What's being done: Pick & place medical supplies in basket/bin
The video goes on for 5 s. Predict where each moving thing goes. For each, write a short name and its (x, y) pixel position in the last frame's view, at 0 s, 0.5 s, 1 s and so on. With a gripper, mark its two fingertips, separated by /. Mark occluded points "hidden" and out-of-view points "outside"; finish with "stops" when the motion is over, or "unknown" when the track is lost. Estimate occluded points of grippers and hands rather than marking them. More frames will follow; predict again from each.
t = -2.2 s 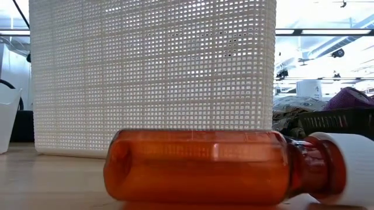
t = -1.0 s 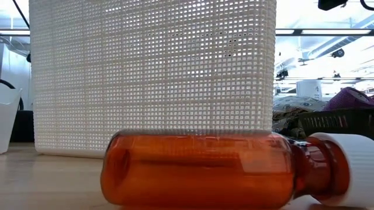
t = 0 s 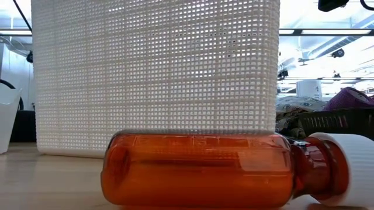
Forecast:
black robot gripper: outside outside outside outside outside outside (73, 35)/(120, 47) (99, 65)/(146, 74) (122, 146)/(166, 120) (141, 206)/(171, 159) (139, 206)/(165, 167)

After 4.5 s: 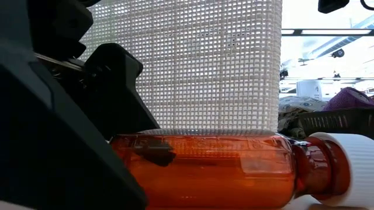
amber bottle with white cap: (238, 169) (240, 171) (241, 151) (209, 42) (108, 13) (17, 32) hidden hidden hidden hidden hidden
black robot gripper: (141, 206)/(171, 159) (139, 206)/(165, 167) (133, 188)/(163, 156) (113, 44)/(141, 70) outside outside outside outside outside outside outside

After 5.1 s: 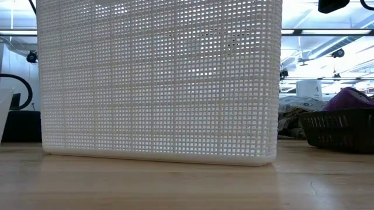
white mesh basket: (160, 80) (160, 80) (160, 80) (160, 80) (170, 79) (185, 79) (200, 79) (214, 78) stops
white plastic bin: (5, 116) (5, 116) (5, 116) (5, 116) (5, 116) (11, 119) (17, 122) (23, 124) stops

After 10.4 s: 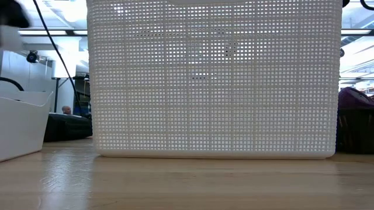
amber bottle with white cap: (8, 38) (8, 69) hidden hidden hidden hidden hidden hidden hidden hidden hidden
black robot gripper: outside outside outside (0, 127)/(7, 121) (0, 119)/(6, 113) (53, 78)/(67, 75) (90, 63)/(109, 61) (104, 85)/(123, 83) (126, 105)/(143, 102) (137, 120)/(153, 117) (140, 122)/(155, 119)

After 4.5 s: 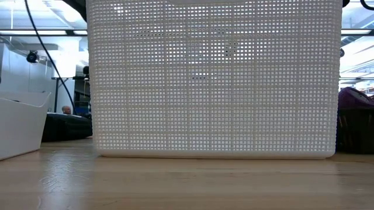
white plastic bin: (22, 124) (22, 124) (22, 124) (22, 124) (23, 124) (24, 124) (23, 123) (23, 123) (14, 122) (5, 119) (5, 119)
black robot gripper: (137, 120)/(153, 117) (140, 122)/(155, 119) (144, 124)/(157, 121) (147, 125)/(160, 122) (152, 125)/(164, 122) (155, 125)/(167, 122) (155, 125)/(167, 122) (155, 125)/(167, 122) (155, 125)/(167, 122) (155, 125)/(167, 122) (145, 116)/(158, 113)

